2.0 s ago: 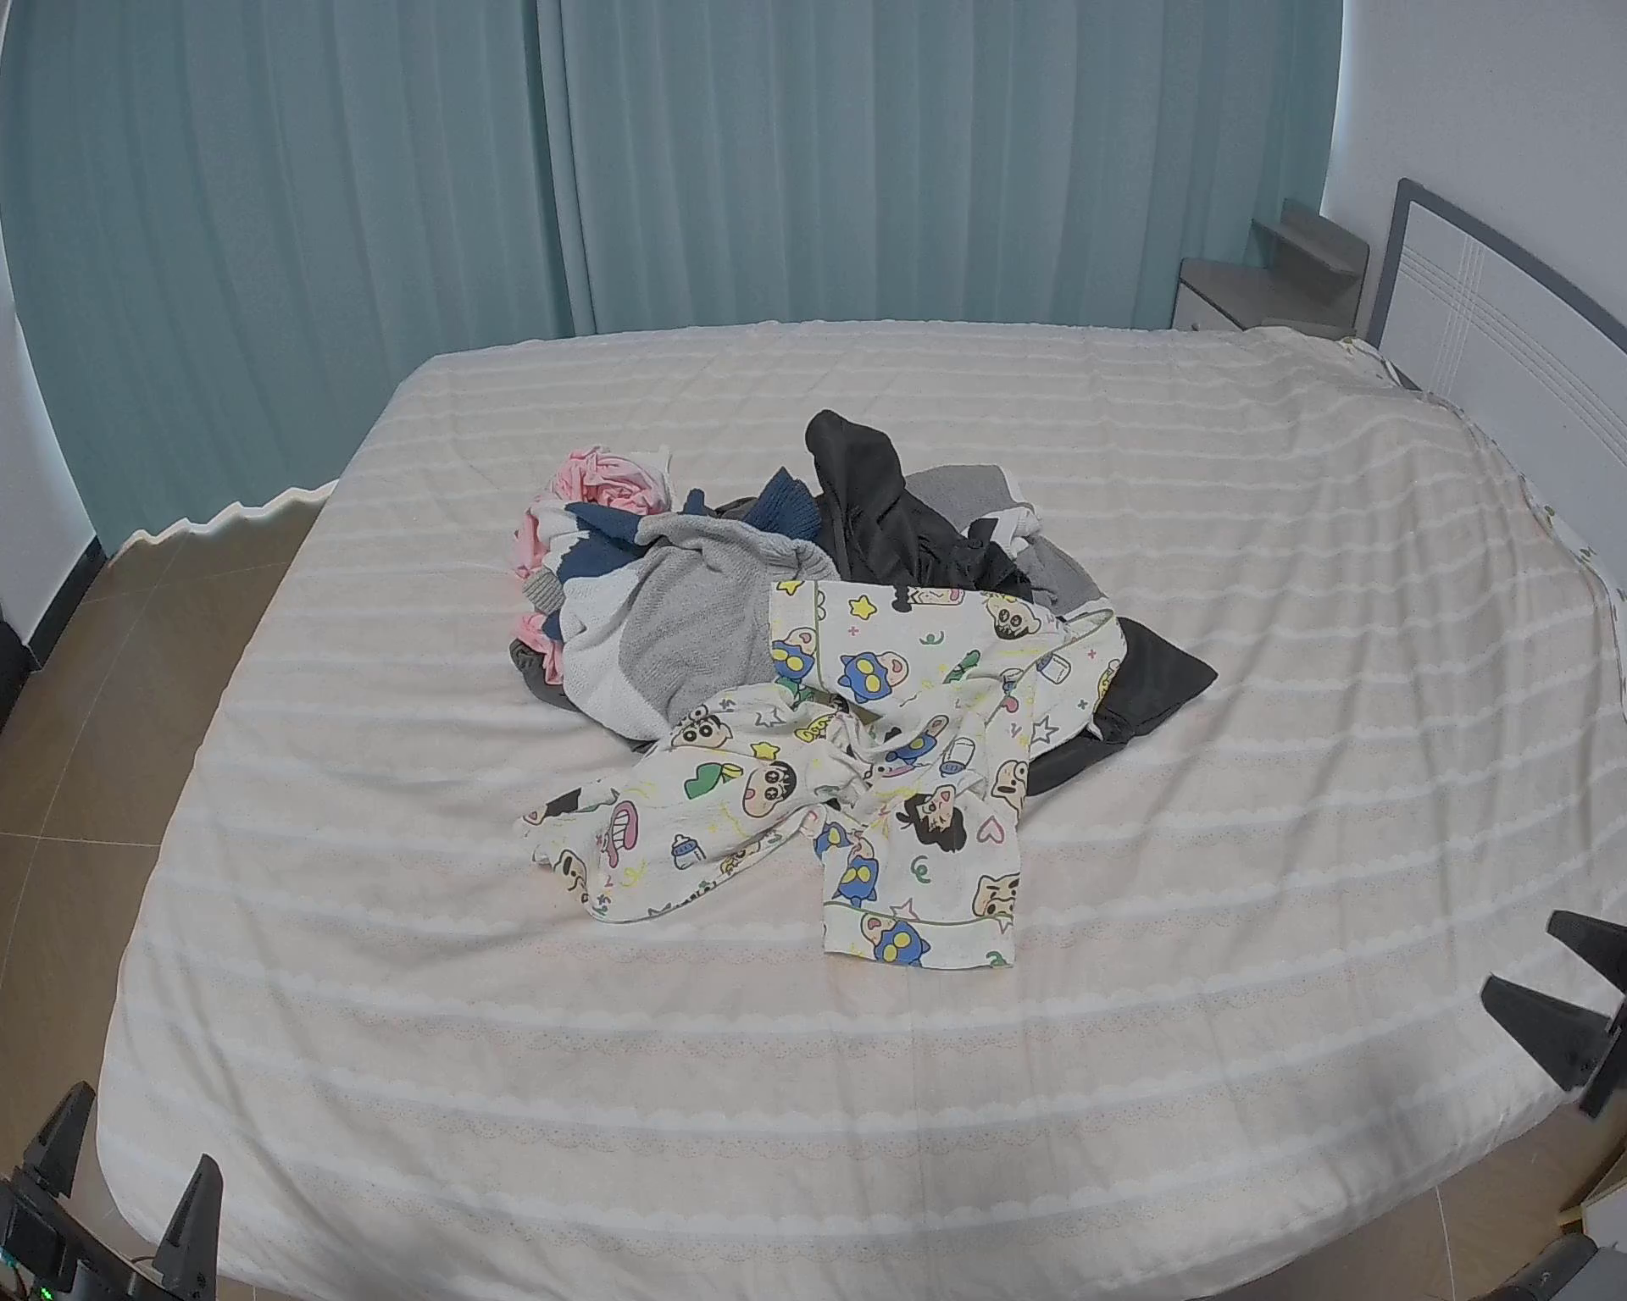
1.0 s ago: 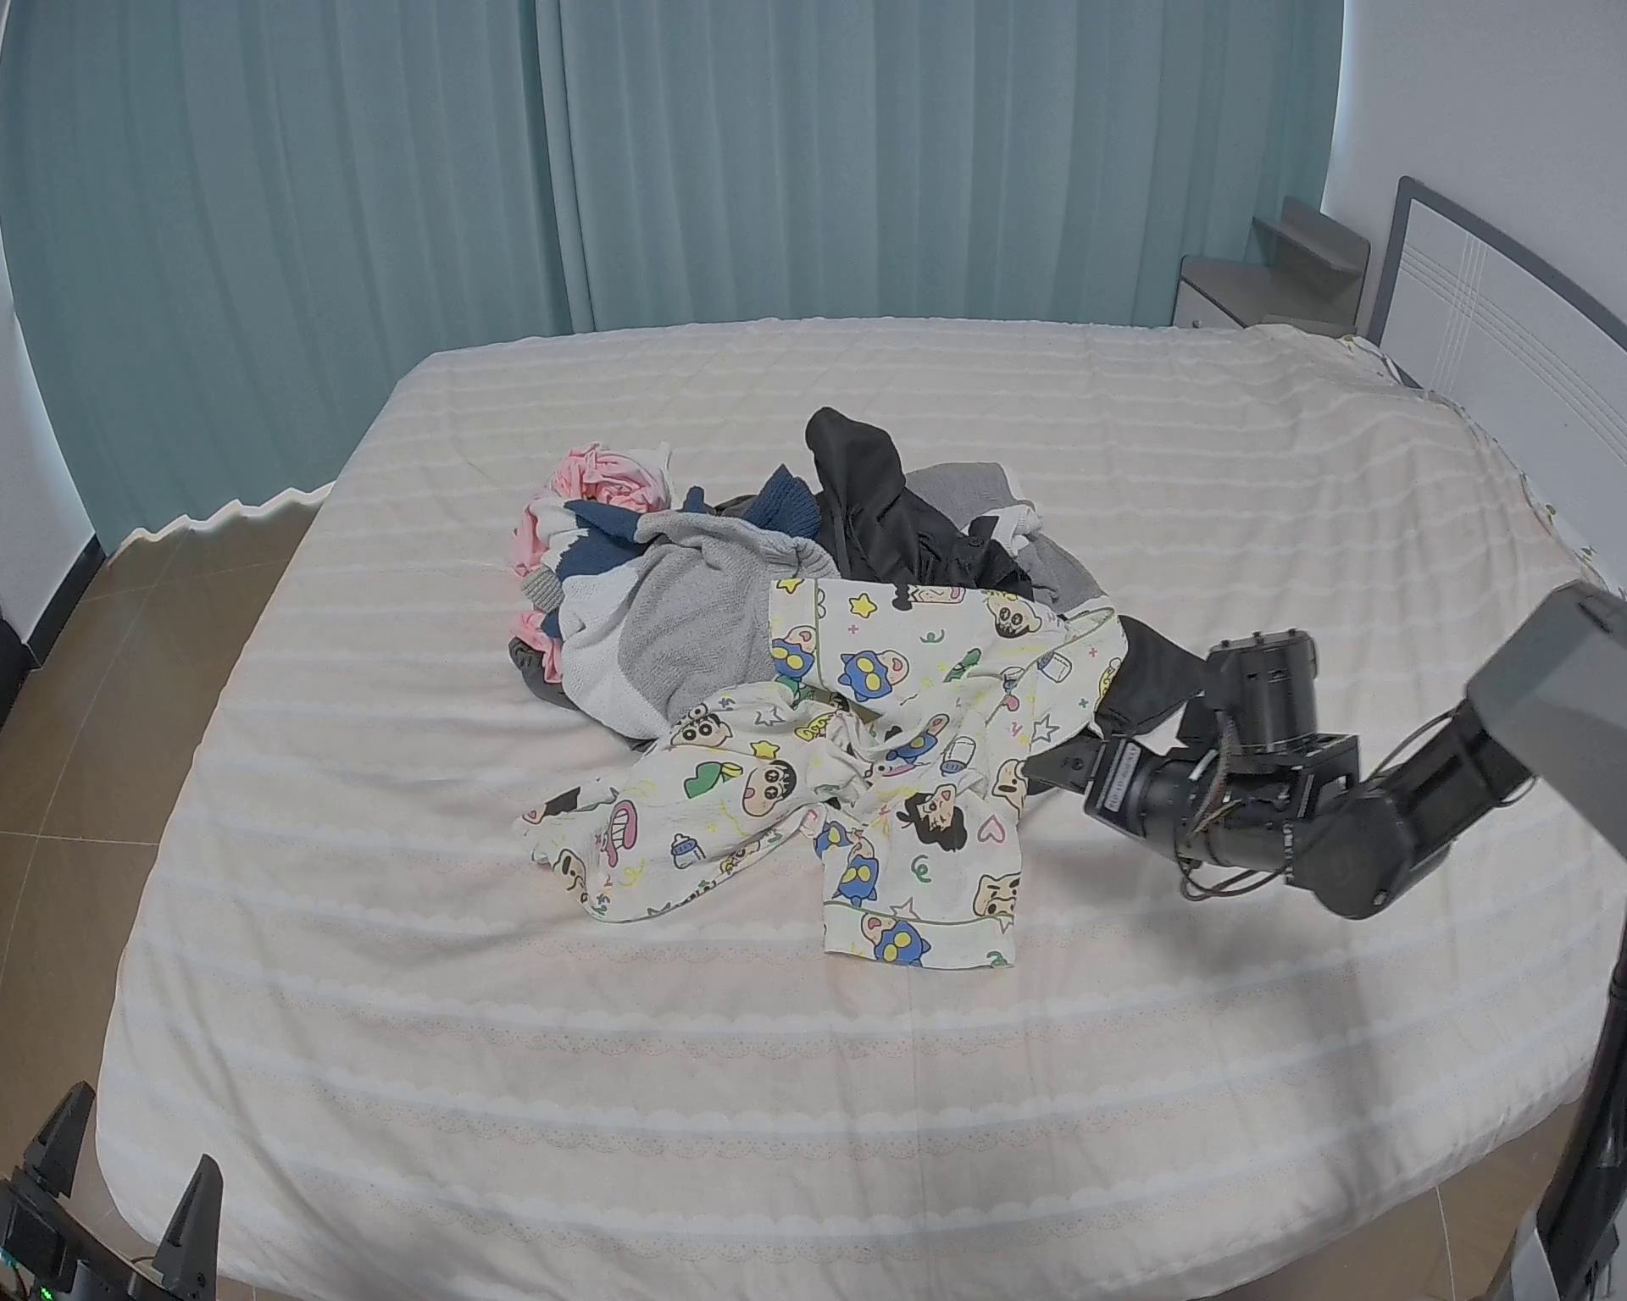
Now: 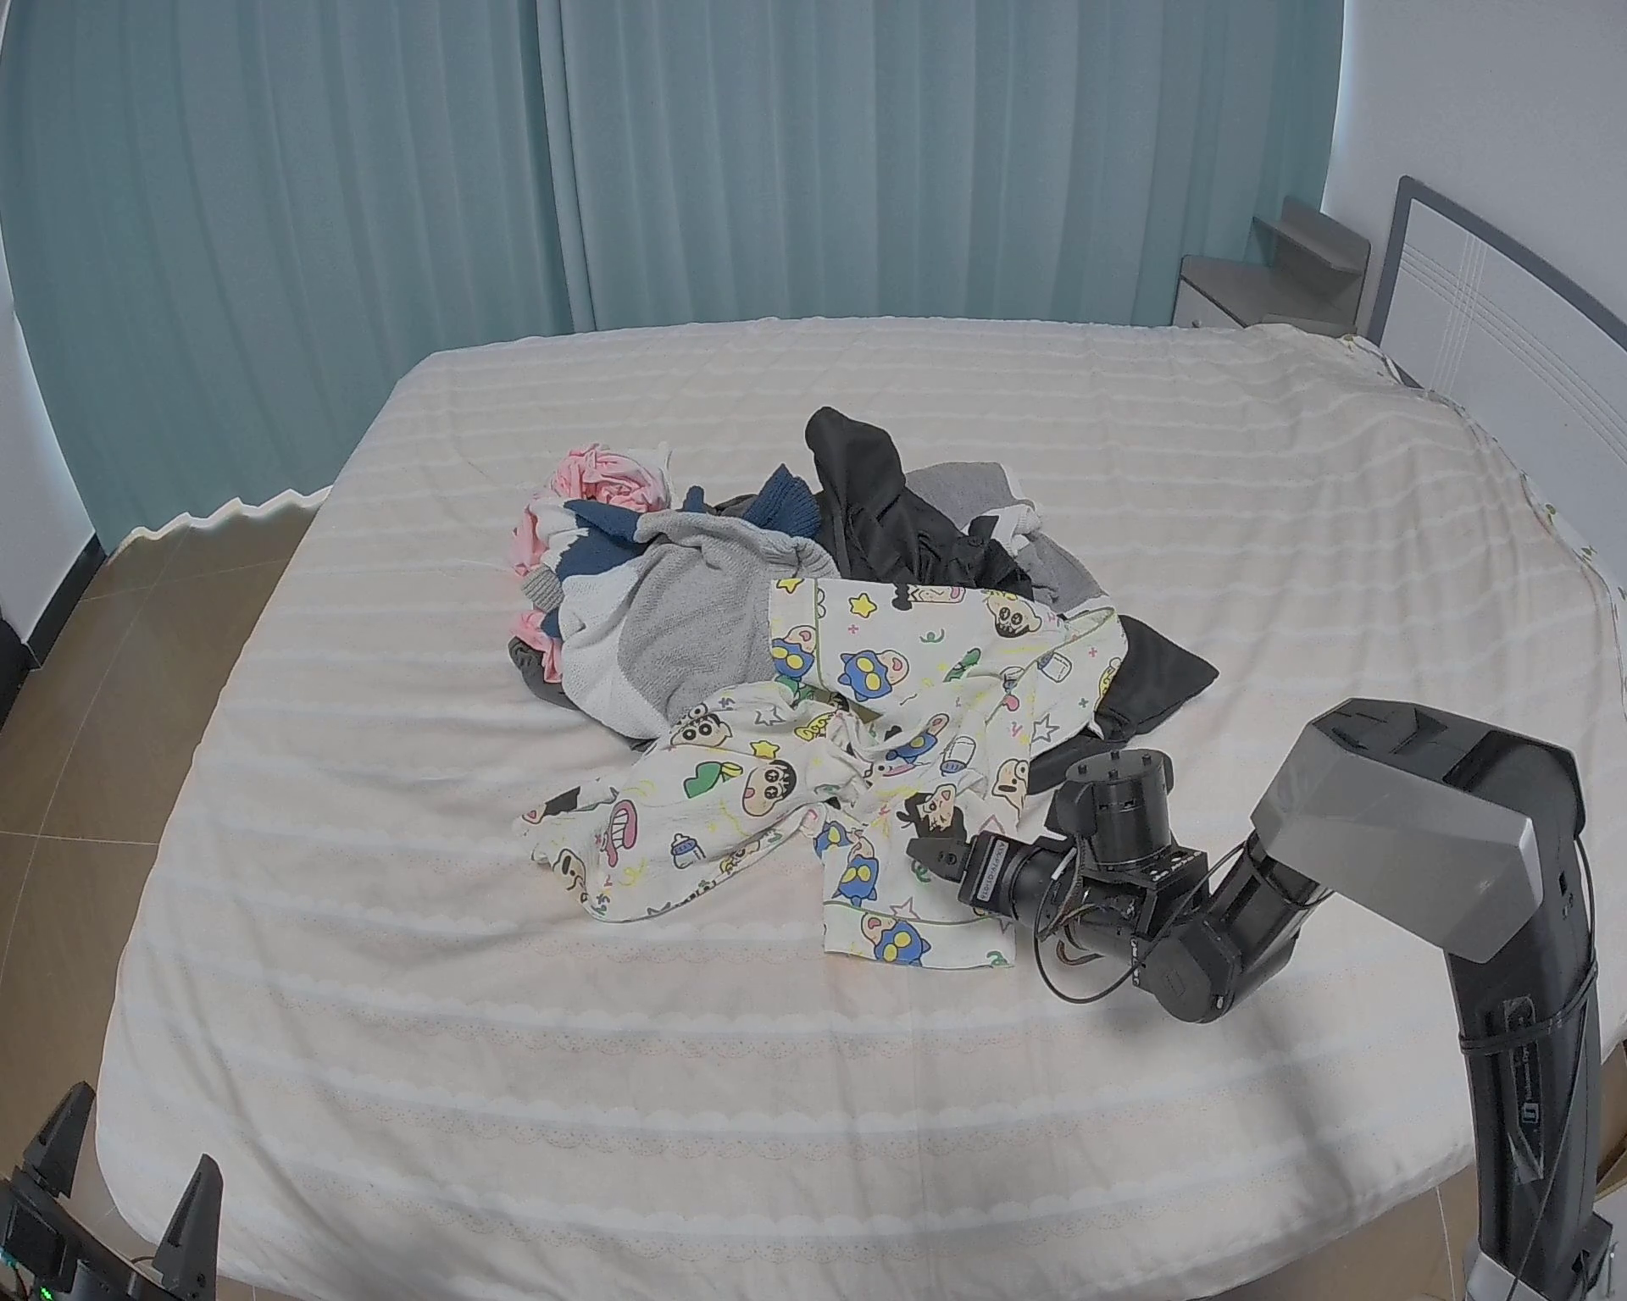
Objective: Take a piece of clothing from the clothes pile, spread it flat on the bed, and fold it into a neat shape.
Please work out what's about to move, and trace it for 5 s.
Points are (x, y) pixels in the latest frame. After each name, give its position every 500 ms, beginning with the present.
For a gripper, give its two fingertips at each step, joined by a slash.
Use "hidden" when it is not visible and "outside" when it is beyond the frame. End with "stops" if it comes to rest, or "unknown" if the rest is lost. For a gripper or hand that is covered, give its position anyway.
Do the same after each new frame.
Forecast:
white cartoon-print pajama shirt: (859, 767) (860, 770) (861, 787) (851, 839) (859, 841) (868, 843) (876, 839) (883, 835) (889, 834) (892, 833) (908, 828)
robot's left gripper: (87, 1096)/(203, 1167) (87, 1096)/(203, 1167) (87, 1095)/(203, 1167) (86, 1090)/(210, 1174) outside/(96, 1094) (244, 935)/(354, 1077) (489, 905)/(587, 1021) (622, 909)/(727, 993) (661, 912)/(767, 985) (682, 921)/(701, 933) (651, 888)/(656, 890)
robot's right gripper: (913, 830)/(1004, 860) (930, 848)/(959, 854) (961, 872)/(965, 872) (984, 829)/(989, 829) (1021, 780)/(1025, 780) (1017, 763)/(1022, 763) (1012, 743)/(1016, 743) (1009, 719)/(1014, 720) (1016, 711)/(1021, 711) (1020, 714)/(1025, 714) (1042, 702)/(1046, 702)

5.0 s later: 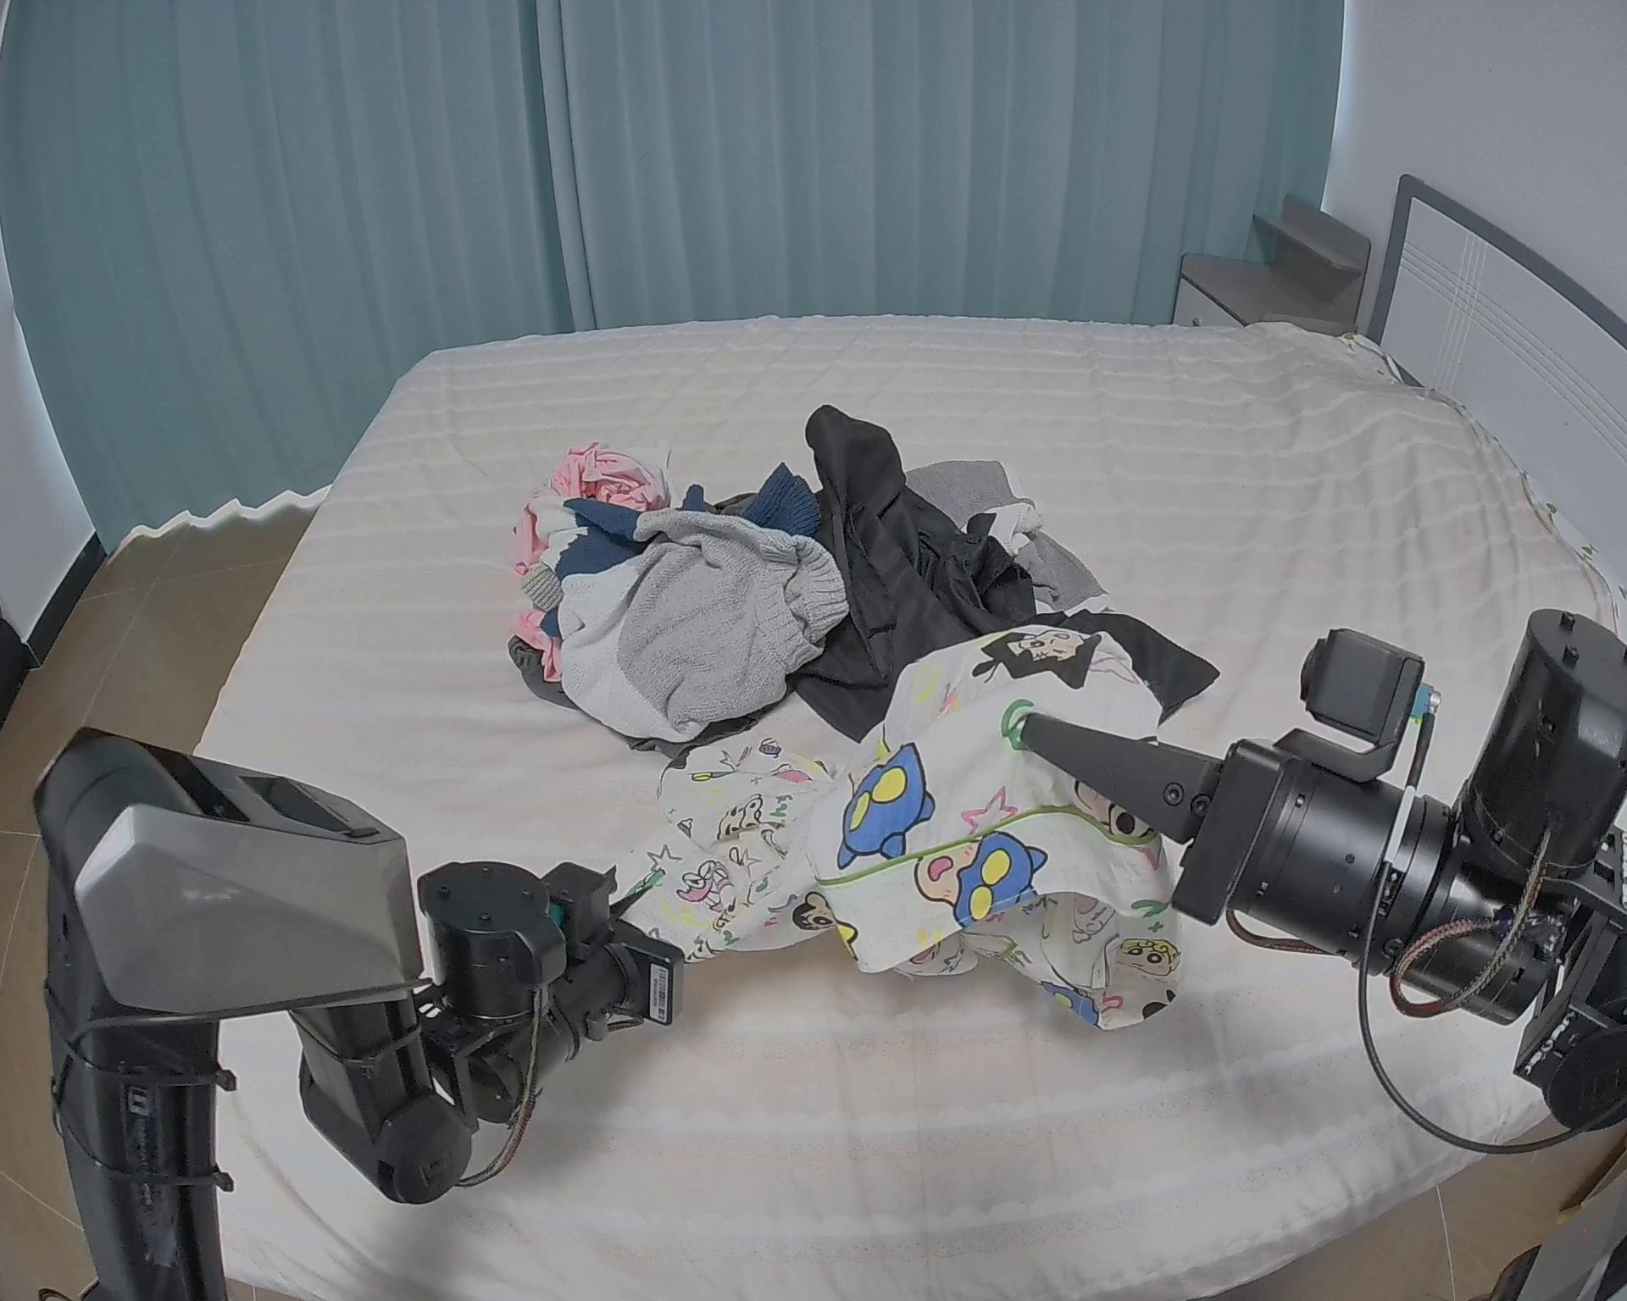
white cartoon-print pajama shirt: (908, 828) (936, 821) (848, 784) (803, 775) (786, 783) (780, 790) (778, 793) (769, 797) (768, 786) (747, 794) (735, 838)
robot's left gripper: (651, 888)/(656, 890) (538, 775)/(544, 776) (341, 664)/(346, 664) (215, 639)/(220, 638) (175, 617)/(180, 616) (168, 617)/(172, 616) (161, 625)/(166, 624) (164, 638)/(168, 637) (159, 635)/(163, 634) (133, 617)/(137, 616) (94, 602)/(98, 601)
robot's right gripper: (1042, 702)/(1046, 702) (1114, 661)/(1117, 661) (1185, 560)/(1189, 560) (1221, 499)/(1225, 499) (1215, 531)/(1218, 531) (1213, 539)/(1217, 538) (1210, 542)/(1214, 542) (1204, 543)/(1208, 543) (1205, 547)/(1209, 546) (1222, 557)/(1226, 557) (1265, 624)/(1267, 622)

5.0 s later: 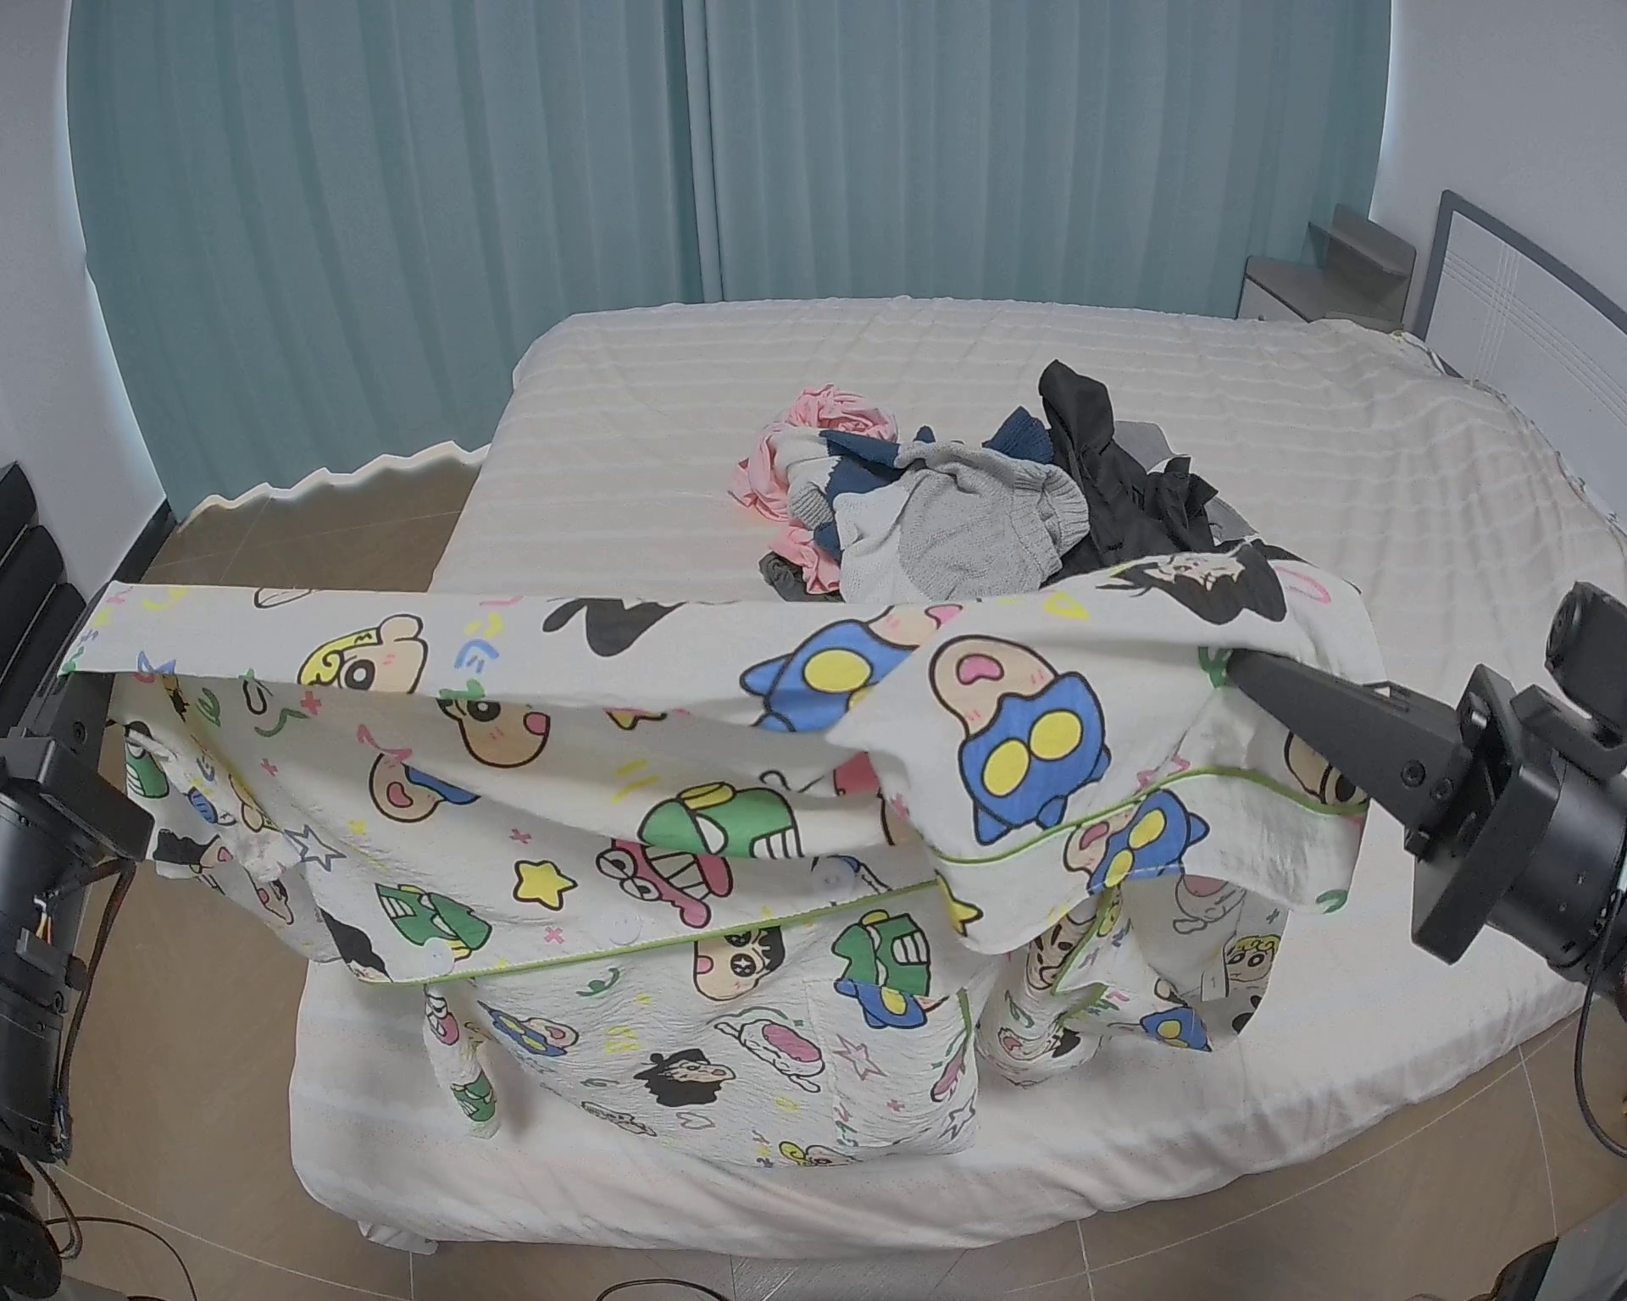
white cartoon-print pajama shirt: (735, 838) (745, 828) (775, 869) (739, 962) (735, 994) (751, 989) (761, 1005) (765, 1013) (769, 1007) (769, 996) (765, 983)
robot's left gripper: (94, 602)/(98, 601) (56, 582)/(60, 580) outside outside (109, 666)/(113, 666) (264, 637)/(269, 636) (381, 651)/(386, 650) (445, 664)/(450, 663) (459, 676)/(463, 675) (427, 699)/(507, 677) (364, 651)/(468, 631)
robot's right gripper: (1265, 624)/(1267, 622) (1309, 668)/(1310, 664) (1432, 743)/(1428, 736) (1367, 868)/(1365, 861) (1177, 903)/(1180, 899) (1102, 819)/(1106, 818) (1057, 823)/(1062, 822) (1031, 818)/(1035, 818) (1013, 818)/(1018, 818) (985, 809)/(1040, 821) (1001, 784)/(1084, 821)

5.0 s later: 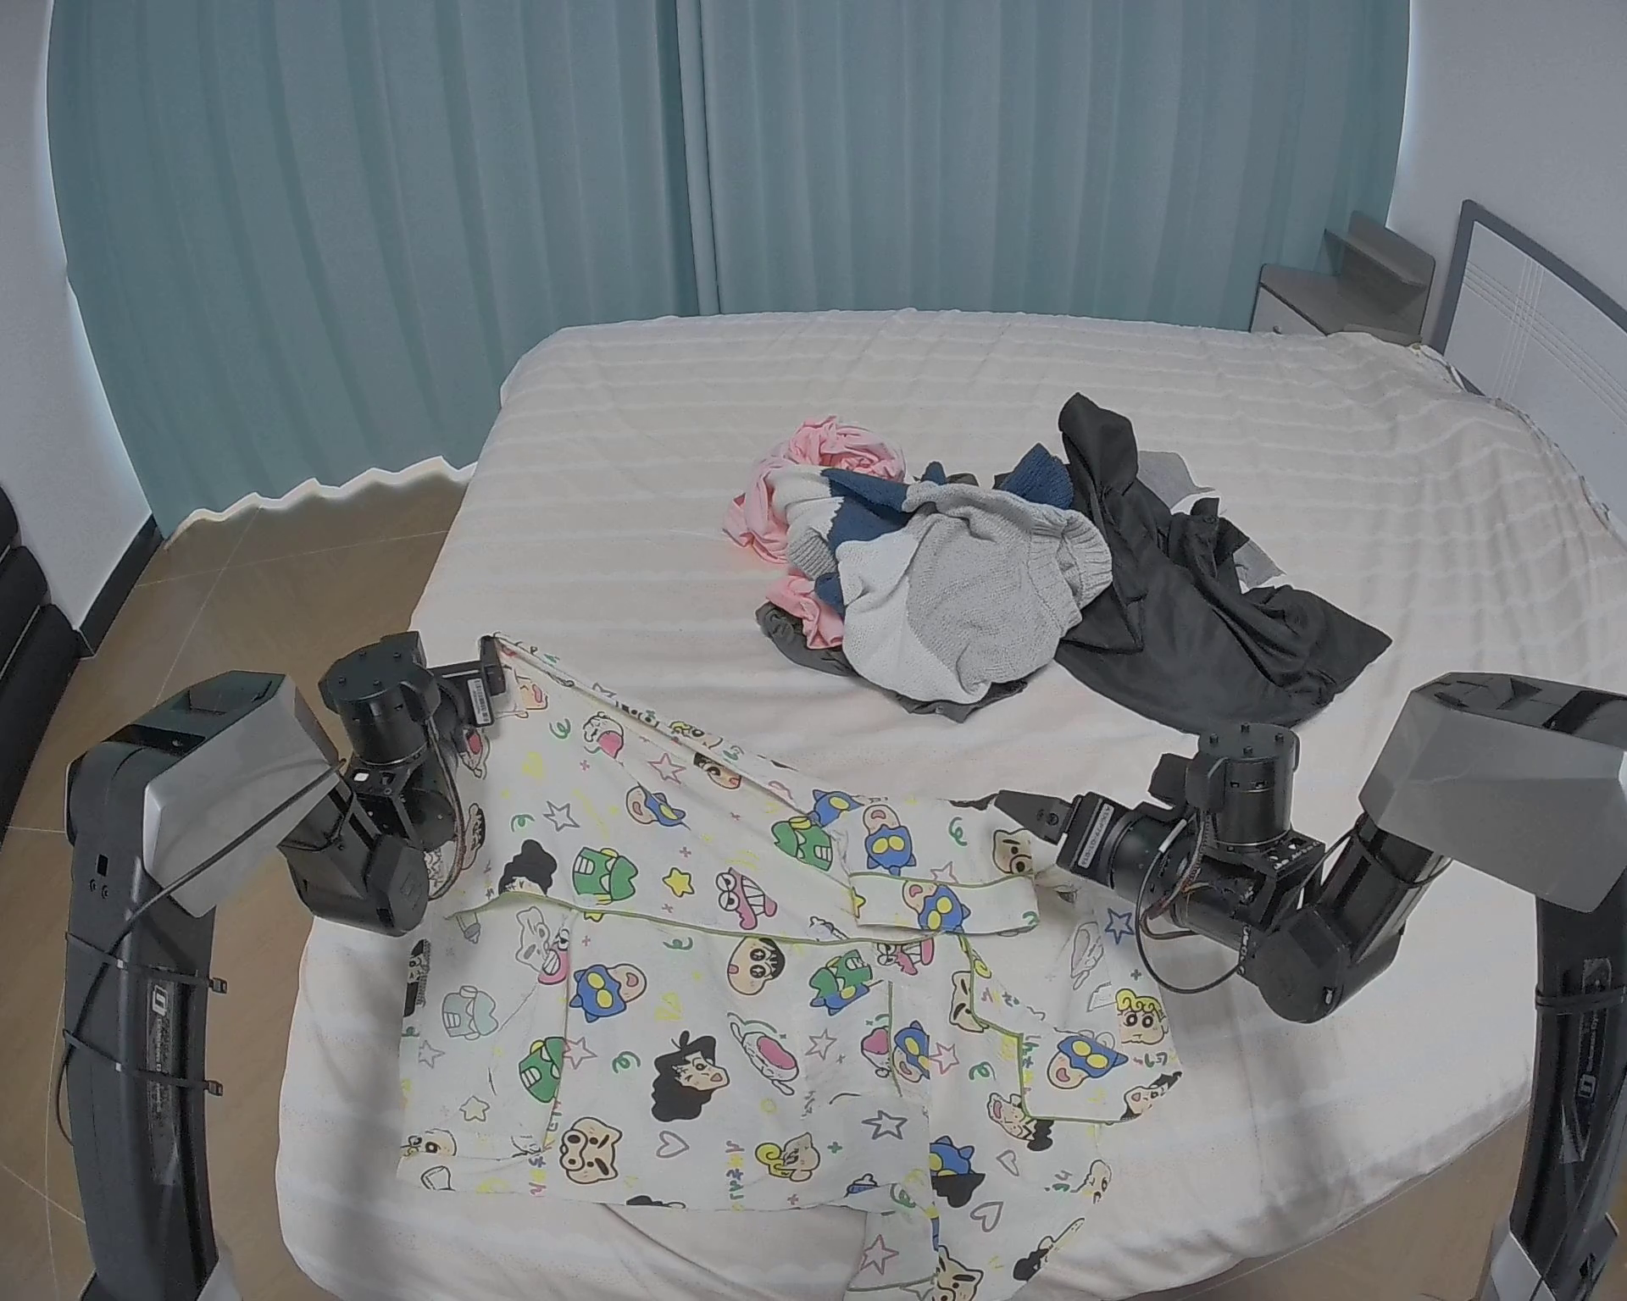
robot's left gripper: (364, 651)/(468, 631) (356, 654)/(460, 650) (370, 695)/(472, 691) (352, 624)/(446, 584) (359, 656)/(443, 595) (362, 772)/(439, 684) (345, 759)/(405, 646) (324, 736)/(378, 617) stops
robot's right gripper: (1001, 784)/(1084, 821) (938, 878)/(1032, 902) (922, 914)/(1019, 934) (922, 920)/(1019, 941) (920, 920)/(1014, 950) (907, 898)/(1004, 936) (895, 860)/(991, 904) (932, 874)/(937, 876) (927, 733)/(932, 736) (925, 641)/(929, 644) (906, 584)/(994, 643)

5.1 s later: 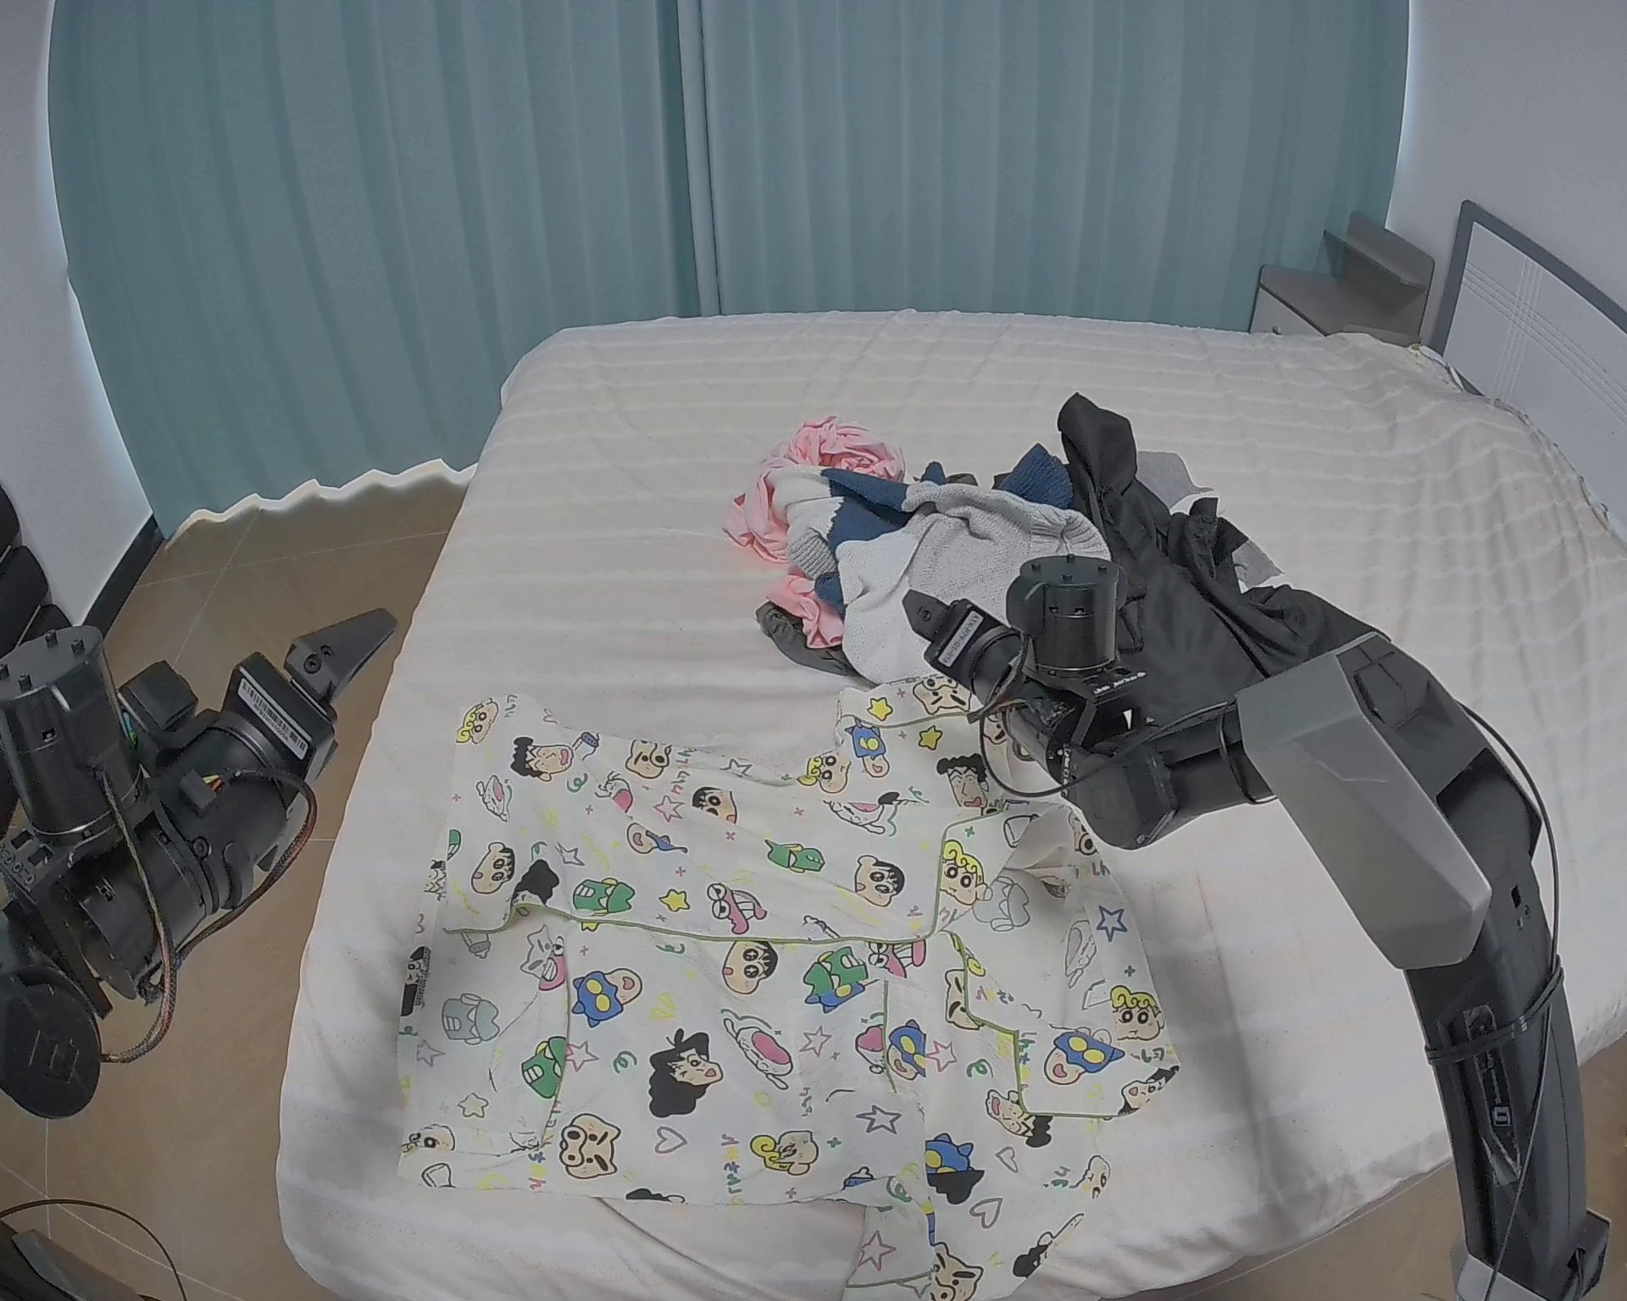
robot's left gripper: (321, 740)/(375, 622) (325, 811)/(405, 741) (355, 1045)/(446, 1029) (418, 1095)/(488, 1067) (445, 1086)/(527, 1074) (477, 1072)/(564, 1062) (501, 1091)/(553, 1086) (507, 1045)/(510, 1045) (484, 1011)/(489, 1010) (466, 994)/(475, 991) (430, 984)/(507, 948)
robot's right gripper: (916, 585)/(1004, 644) (954, 721)/(1054, 774) (1093, 820)/(1201, 865) (1159, 831)/(1258, 875) (1159, 832)/(1257, 875) (1151, 830)/(1249, 872) (1150, 831)/(1248, 873) (1150, 836)/(1249, 877) stops

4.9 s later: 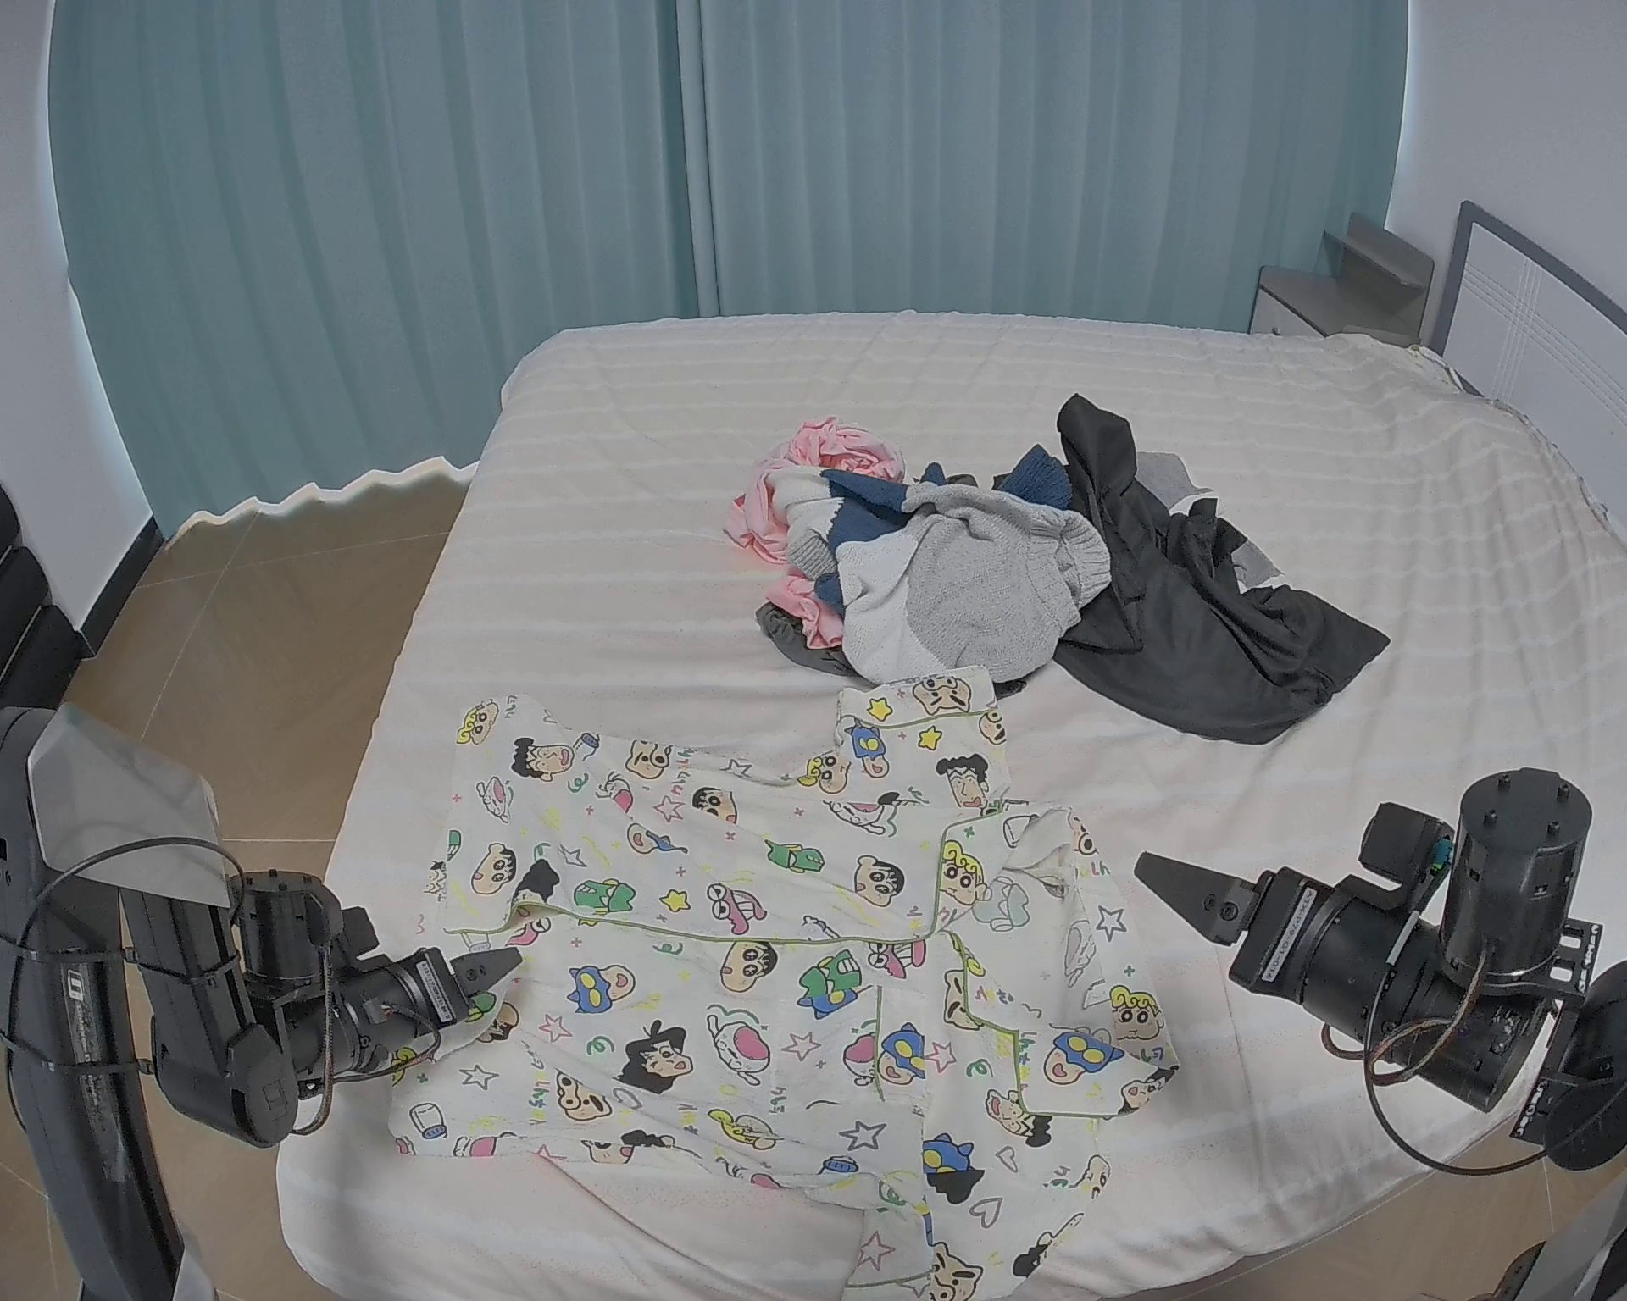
robot's left gripper: (428, 984)/(508, 952) (419, 952)/(489, 919) (446, 941)/(450, 939) (417, 888)/(421, 886) (413, 876)/(417, 874) (375, 903)/(443, 860) (373, 893)/(417, 838) (366, 954)/(367, 898) (368, 983)/(374, 936) (375, 987)/(386, 939) (378, 989)/(389, 941)
robot's right gripper: (1149, 844)/(1248, 884) (1149, 845)/(1248, 884) (1149, 845)/(1248, 884) (1149, 845)/(1248, 884) (1149, 844)/(1249, 883) (1152, 851)/(1250, 890) (1146, 832)/(1251, 866) (1099, 886)/(1206, 894) (1063, 900)/(1164, 906) (1104, 908)/(1114, 908) (1148, 888)/(1152, 889)

